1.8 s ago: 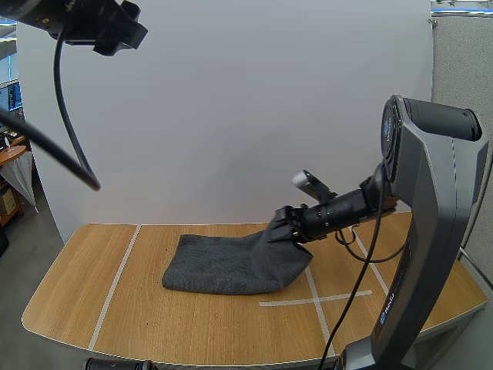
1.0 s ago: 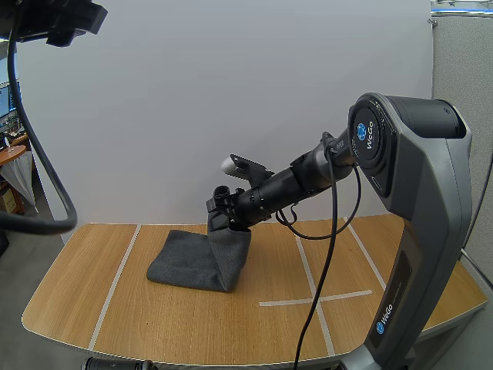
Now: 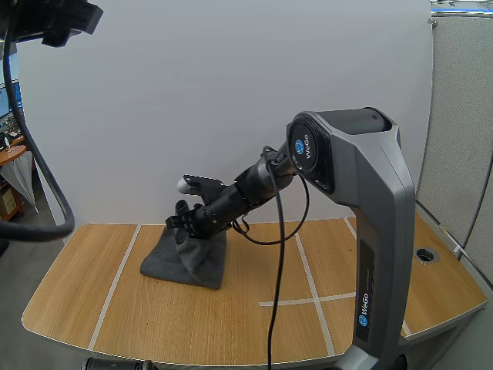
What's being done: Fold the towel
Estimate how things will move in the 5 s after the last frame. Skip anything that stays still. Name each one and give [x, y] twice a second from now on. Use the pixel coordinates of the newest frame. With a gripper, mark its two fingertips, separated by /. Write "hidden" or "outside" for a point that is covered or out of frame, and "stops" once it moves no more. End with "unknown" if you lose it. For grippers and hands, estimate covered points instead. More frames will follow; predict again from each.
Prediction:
dark gray towel: [187, 256] [186, 256] [185, 256] [184, 256] [184, 256] [184, 256] [183, 255] [188, 256] [231, 260] [255, 264] [272, 267]
robot's left gripper: [44, 22]/[80, 24] outside/[77, 21] outside/[75, 18] outside/[69, 21] outside/[67, 21] outside/[58, 22] outside/[57, 22] outside/[57, 22] outside/[57, 22] outside/[49, 25] outside/[54, 26]
robot's right gripper: [179, 239]/[181, 240] [177, 237]/[179, 236] [163, 231]/[187, 232] [204, 220]/[229, 222] [215, 244]/[238, 248] [210, 254]/[232, 259] [202, 256]/[215, 258] [213, 260]/[215, 260] [257, 258]/[259, 258] [311, 263]/[313, 262] [302, 260]/[319, 256]

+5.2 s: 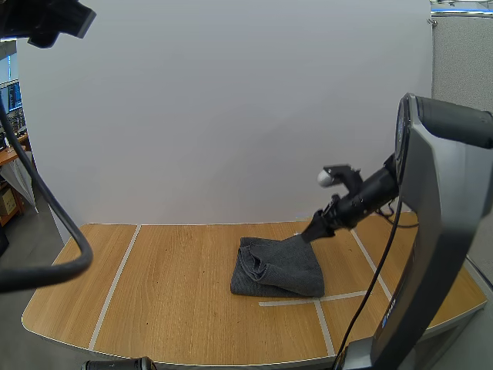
robot's left gripper: outside/[65, 21] [35, 54]/[81, 75] [37, 66]/[85, 88] [37, 66]/[85, 89] [47, 64]/[97, 85] [132, 110]/[172, 140] [167, 180]/[198, 210] [193, 234]/[216, 260] [205, 238]/[223, 261] [222, 239]/[237, 262] [223, 222]/[242, 225]
robot's right gripper: [303, 246]/[322, 240] [329, 195]/[330, 195] [321, 161]/[321, 161] [297, 164]/[297, 164] [322, 125]/[322, 125] [345, 176]/[345, 176] [344, 208]/[344, 208] [342, 215]/[342, 215] [336, 216]/[336, 216] stops

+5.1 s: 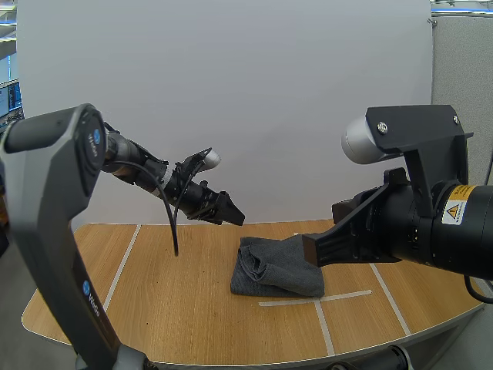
dark gray towel: [278, 267] [278, 267] [278, 267] [278, 267] [278, 267] [278, 267] [278, 267] [278, 267] [278, 267] [276, 264] [271, 260]
robot's left gripper: [223, 221]/[242, 221] [234, 241]/[253, 239] [234, 252]/[252, 251] [241, 253]/[259, 252] [240, 249]/[258, 251] [243, 245]/[260, 245] [243, 245]/[260, 245] [248, 256]/[265, 256] [259, 255]/[260, 255] [257, 237]/[258, 237] [254, 221]/[255, 221]

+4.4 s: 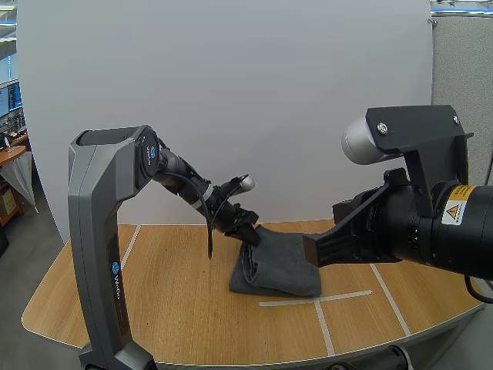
dark gray towel: [277, 264] [272, 261] [268, 257] [264, 254] [264, 254] [258, 247] [250, 238] [247, 236] stops
robot's left gripper: [256, 241]/[257, 241] [255, 223]/[256, 223] [251, 223]/[252, 223] [250, 223]/[251, 223] [250, 223]/[251, 223] [250, 209]/[251, 209] [250, 194]/[251, 194] [248, 188]/[249, 188] stops
robot's right gripper: [334, 216]/[334, 216] [334, 216]/[334, 216] [335, 216]/[335, 216] [319, 262]/[319, 262] [309, 271]/[309, 271] [298, 268]/[298, 268] [298, 271]/[298, 271] [287, 267]/[287, 267] [247, 263]/[247, 263] [218, 256]/[218, 256] [216, 262]/[216, 262]

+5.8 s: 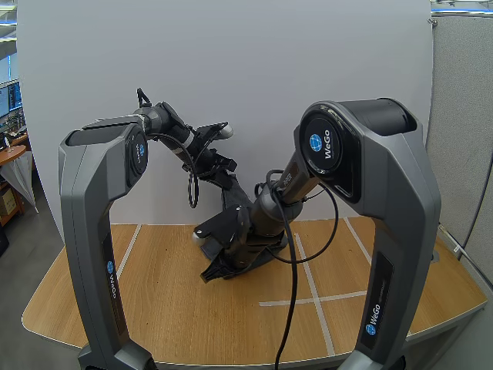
robot's left gripper: [231, 185]/[232, 185] [229, 204]/[229, 204] [212, 218]/[213, 218] [218, 222]/[219, 222] [218, 222]/[219, 222] [218, 222]/[219, 222] [218, 221]/[219, 221] [218, 222]/[219, 222] [210, 227]/[227, 227] [196, 220]/[215, 221] [189, 193]/[209, 193]
robot's right gripper: [230, 271]/[230, 271] [241, 270]/[241, 270] [241, 270]/[241, 270] [240, 267]/[240, 267] [245, 258]/[245, 258] [255, 235]/[255, 235] [262, 236]/[262, 236] [263, 252]/[263, 252] [264, 252]/[264, 252] [264, 253]/[264, 253] [260, 223]/[260, 223]

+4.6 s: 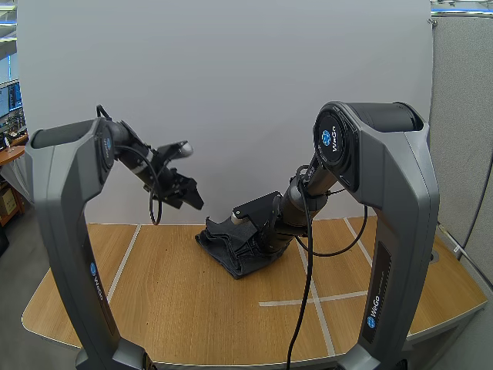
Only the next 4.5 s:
dark gray towel: [243, 244] [243, 244] [243, 244] [243, 244] [243, 244] [243, 245] [246, 255] [249, 268] [251, 276] [251, 276]
robot's left gripper: [188, 211]/[207, 211] [190, 192]/[210, 192] [219, 208]/[220, 208] [231, 228]/[231, 228] [224, 243]/[224, 243] [219, 245]/[219, 245] [220, 249]/[220, 249] [222, 265]/[222, 265] [219, 265]/[219, 265] [223, 239]/[223, 239]
robot's right gripper: [264, 253]/[264, 253] [262, 216]/[262, 216] [291, 227]/[291, 227] [284, 225]/[284, 225] [280, 241]/[280, 241] [281, 242]/[281, 242] [282, 257]/[282, 257] [287, 268]/[287, 268] [289, 273]/[289, 273] [285, 233]/[285, 233]

